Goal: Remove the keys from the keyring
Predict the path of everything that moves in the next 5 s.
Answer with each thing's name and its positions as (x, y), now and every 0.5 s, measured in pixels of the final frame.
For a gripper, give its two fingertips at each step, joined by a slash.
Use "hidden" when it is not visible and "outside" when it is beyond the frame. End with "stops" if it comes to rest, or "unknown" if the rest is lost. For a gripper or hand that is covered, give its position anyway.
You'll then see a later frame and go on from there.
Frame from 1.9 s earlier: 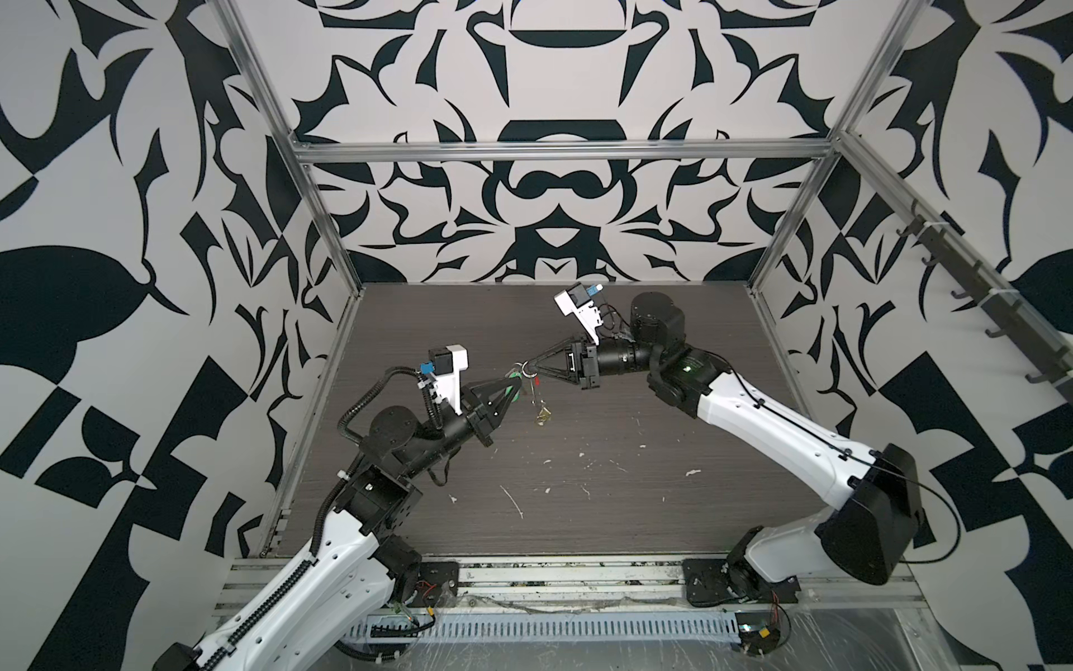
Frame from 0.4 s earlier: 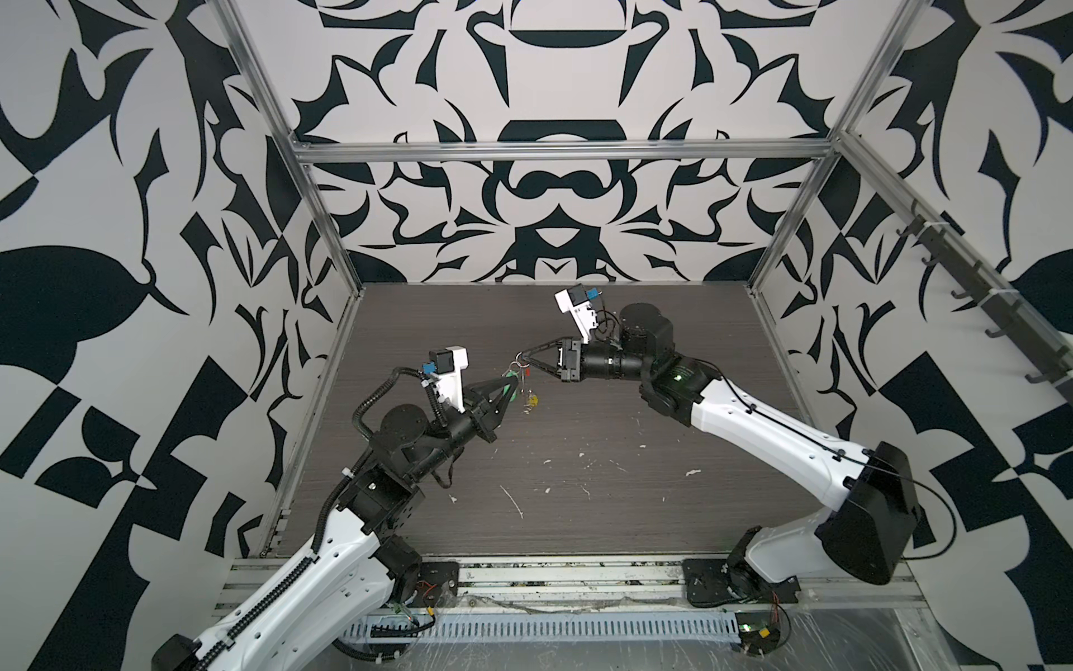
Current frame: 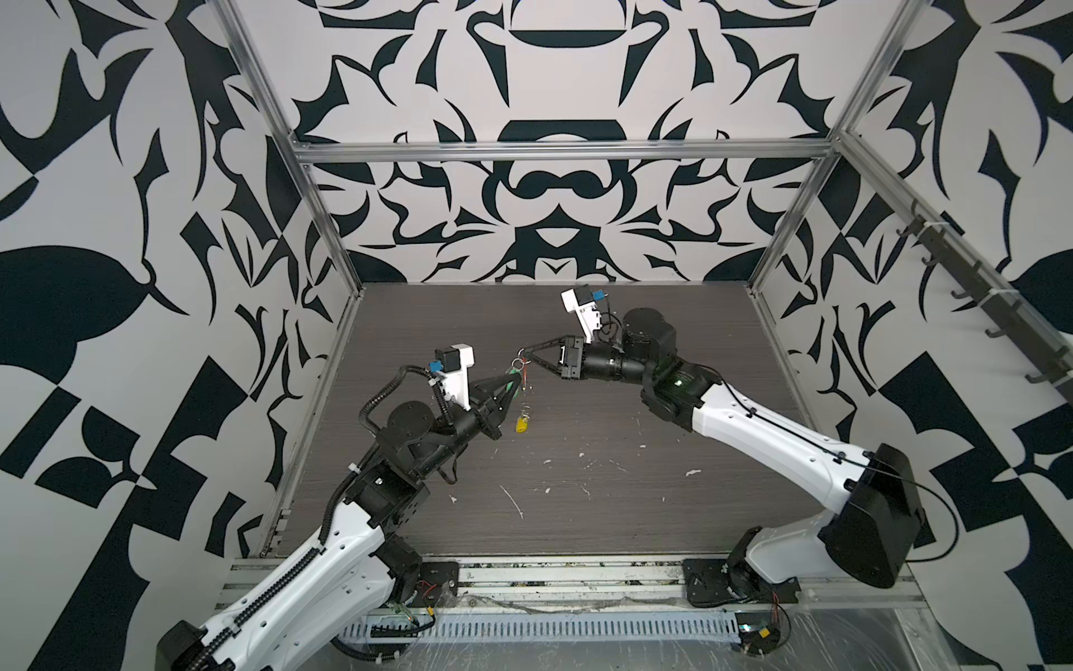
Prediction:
key with yellow tag: (521, 421) (543, 384) (531, 408) (526, 418) (543, 421) (538, 429) hidden hidden hidden hidden (542, 423)
robot's left gripper: (518, 376)/(519, 376) (531, 370)/(532, 370) (523, 373)/(524, 373) (520, 377)/(521, 378) (523, 381)/(524, 382) (532, 387)/(533, 388) (530, 374)/(531, 375) (534, 375)/(535, 376) (523, 380)/(524, 380) (524, 393)/(525, 394) (528, 399)/(529, 399)

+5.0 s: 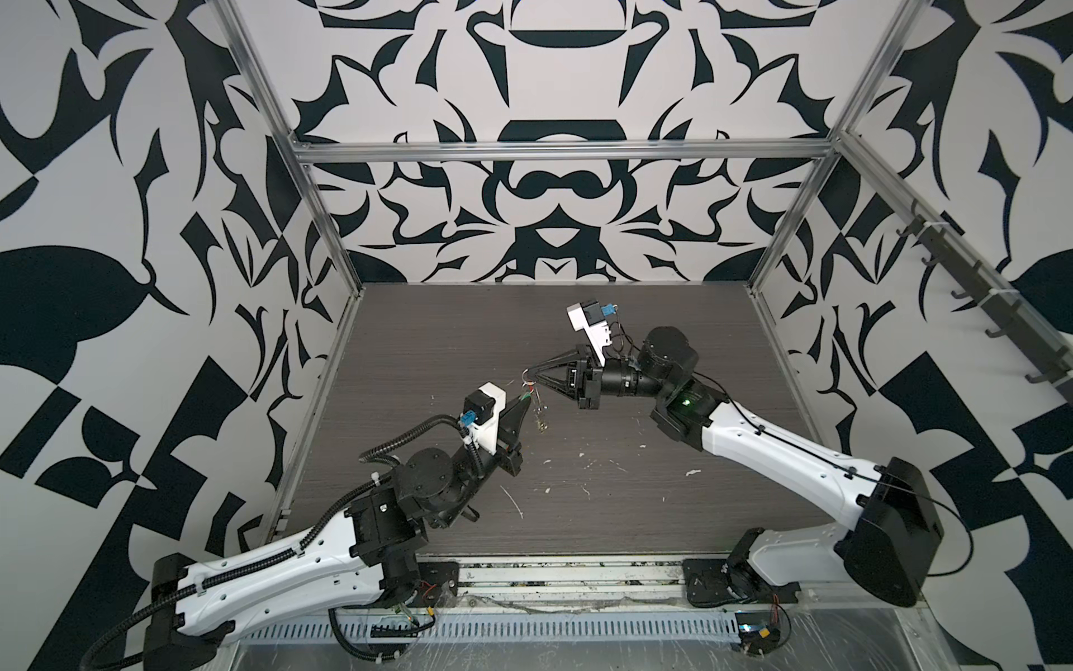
metal keyring with red grip: (533, 394) (537, 391) (532, 388) (537, 399) (548, 414) (547, 418) (547, 420) stops
key with yellow tag: (542, 423) (543, 433) hidden (526, 438) (560, 453) (548, 453) (535, 450) (559, 455) (553, 455) (564, 455) (552, 460)
key with green tag: (525, 394) (528, 391) (535, 387) (536, 401) (538, 409) (541, 413) (544, 414) (553, 412) (550, 419) stops
robot's left gripper: (528, 399)/(529, 399) (532, 397)/(533, 398) (526, 403)/(541, 414) (504, 404)/(524, 422) (516, 397)/(538, 422) (531, 396)/(541, 408) (537, 401)/(543, 408) stops
robot's right gripper: (531, 370)/(531, 370) (526, 371)/(526, 371) (535, 364)/(535, 364) (539, 376)/(539, 376) (537, 389)/(537, 389) (540, 398)/(540, 398) stops

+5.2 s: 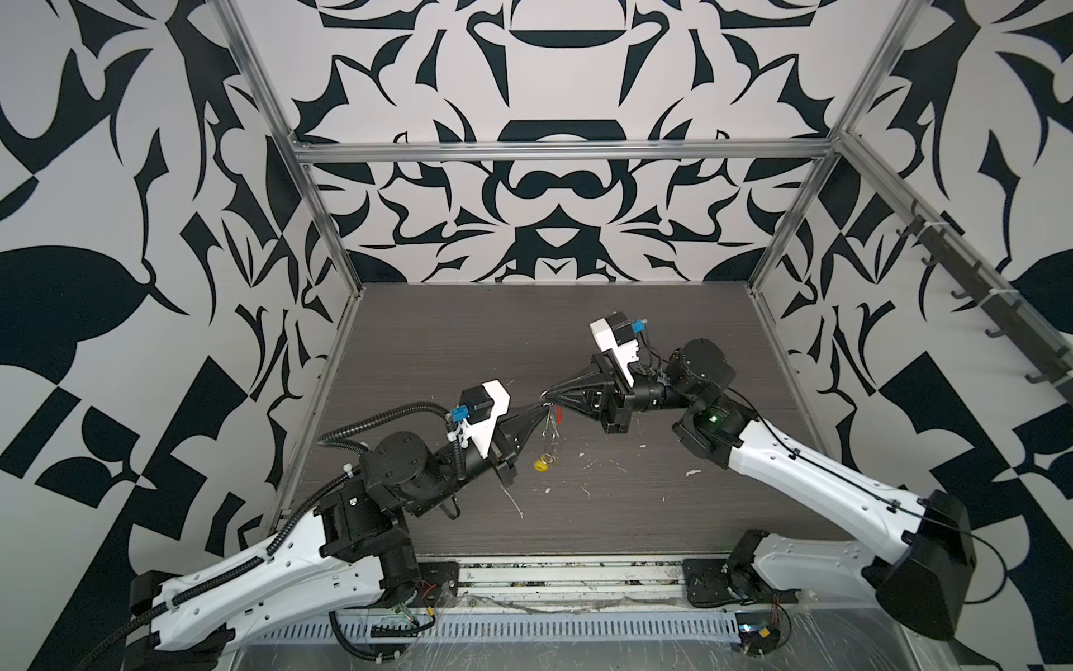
key with yellow tag: (542, 463) (540, 450) (543, 449) (544, 451) (546, 458) (560, 463) (548, 451) (560, 457) (550, 457) (559, 442) (569, 439)
robot's right gripper: (547, 396)/(547, 396) (549, 394)/(549, 394) (553, 400)/(553, 400) (554, 399)/(554, 398) (556, 397)/(555, 396) (571, 413)/(571, 398) (578, 405)/(580, 395) (572, 406)/(571, 393) (557, 405)/(556, 395) (554, 404)/(554, 403) (553, 396)/(553, 396)

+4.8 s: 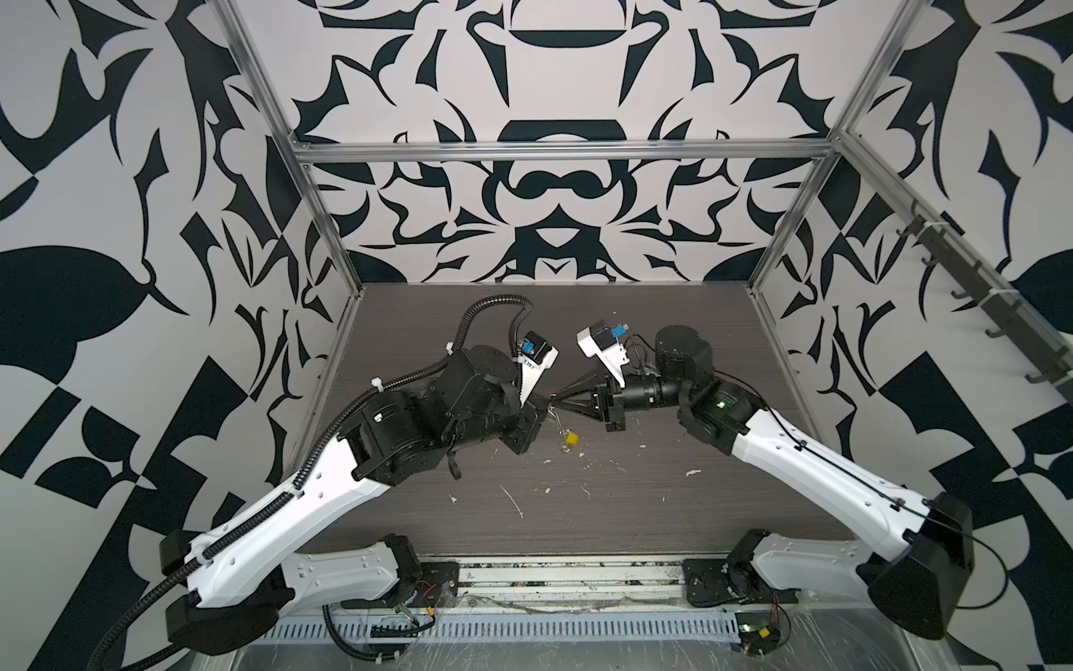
metal keyring with red grip: (557, 414) (554, 411) (542, 408) (555, 394) (563, 413) (563, 405) (563, 397) (558, 393) (548, 391) (547, 387) (547, 381)
key with yellow tag: (570, 438) (566, 440) (523, 445) (558, 424) (570, 446) (561, 438) (552, 429) stops
key with green tag: (552, 414) (548, 410) (553, 409) (535, 409) hidden hidden (508, 436) stops
robot's left gripper: (547, 401)/(547, 401) (540, 393)/(540, 393) (530, 393)/(530, 393) (527, 391)/(527, 391) (491, 416)/(491, 416) (489, 424)/(507, 412) (508, 370)/(534, 371) (520, 371)/(552, 384) (527, 375)/(559, 392) (535, 381)/(544, 385) (539, 384)/(539, 384)
robot's right gripper: (553, 400)/(553, 400) (551, 392)/(551, 391) (552, 383)/(552, 383) (554, 375)/(554, 374) (562, 392)/(562, 391) (565, 391)/(565, 391) (569, 384)/(569, 384) (564, 359)/(564, 359) (550, 364)/(550, 364) (546, 365)/(547, 365) (564, 362)/(575, 355)

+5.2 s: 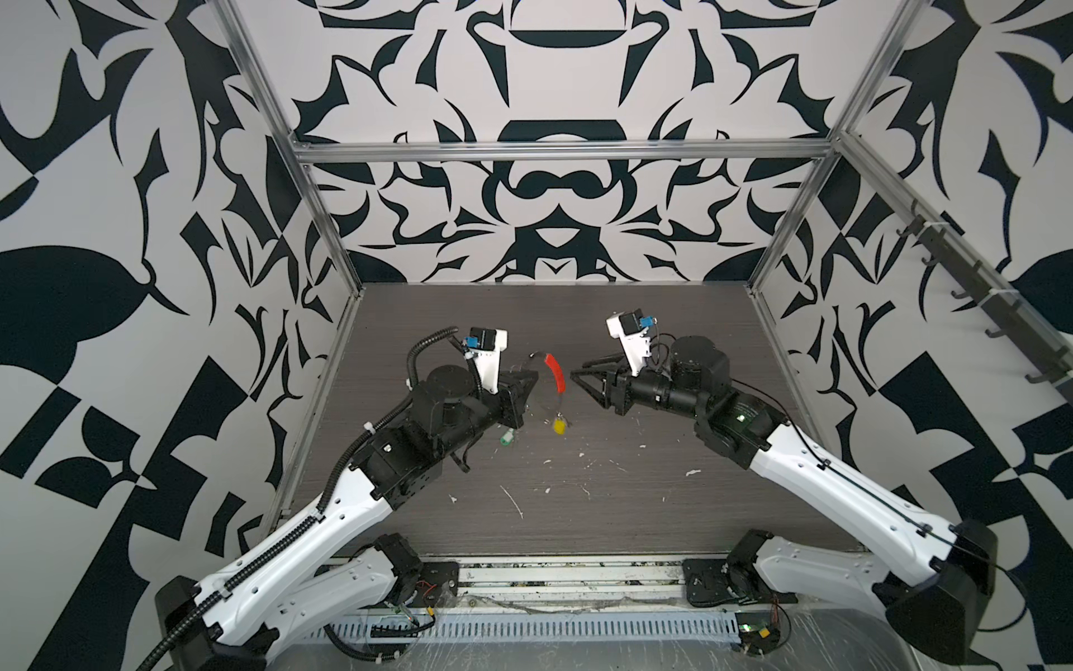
metal keyring with red grip: (547, 379) (528, 370) stops
key with yellow tag: (558, 424) (539, 403) (551, 401) (551, 407) (548, 407) (548, 406) (547, 413) stops
robot's left gripper: (534, 372)/(534, 372) (520, 360)/(520, 359) (524, 363)/(524, 363) (522, 362)/(523, 362) (521, 361)/(521, 361) (520, 361)/(520, 361) (519, 360)/(519, 360) (519, 360)/(519, 360) (519, 361)/(519, 361) (517, 362)/(518, 362) (508, 372)/(522, 367)
robot's right gripper: (572, 374)/(583, 366) (559, 418)/(569, 408) (554, 417)/(563, 405) (554, 408)/(563, 395) (555, 404)/(559, 399) (552, 407)/(556, 401) (550, 409)/(553, 404) (551, 410)/(556, 404) (554, 409)/(557, 405) (556, 408)/(556, 407) (560, 400)/(560, 399)

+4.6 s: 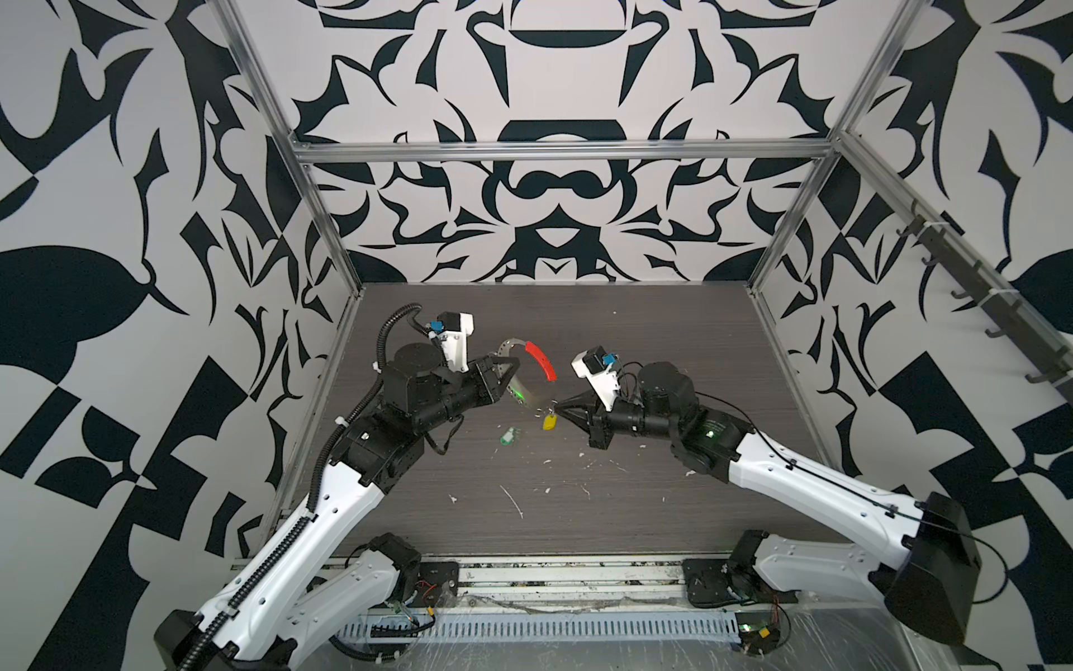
metal keyring with red grip: (526, 371) (535, 377) (543, 383) (547, 388) (547, 390) (546, 391) (541, 384) (536, 377) (538, 398) (534, 399) (528, 394)
robot's left gripper: (517, 362)/(518, 362) (504, 376)/(521, 370) (485, 374)/(508, 372) (503, 380)/(519, 382) (538, 405)/(546, 408) (508, 390)/(520, 396) (501, 383)/(516, 388) (513, 389)/(527, 395) (486, 364)/(513, 368) (515, 377)/(534, 381) (519, 392)/(539, 398)
robot's right gripper: (557, 407)/(557, 407) (560, 397)/(560, 397) (557, 397)/(557, 397) (553, 403)/(554, 403) (563, 397)/(563, 397) (556, 398)/(556, 397) (551, 393)/(551, 393) (558, 382)/(558, 382) (553, 399)/(553, 398) (557, 393)/(557, 393) (554, 386)/(554, 386)

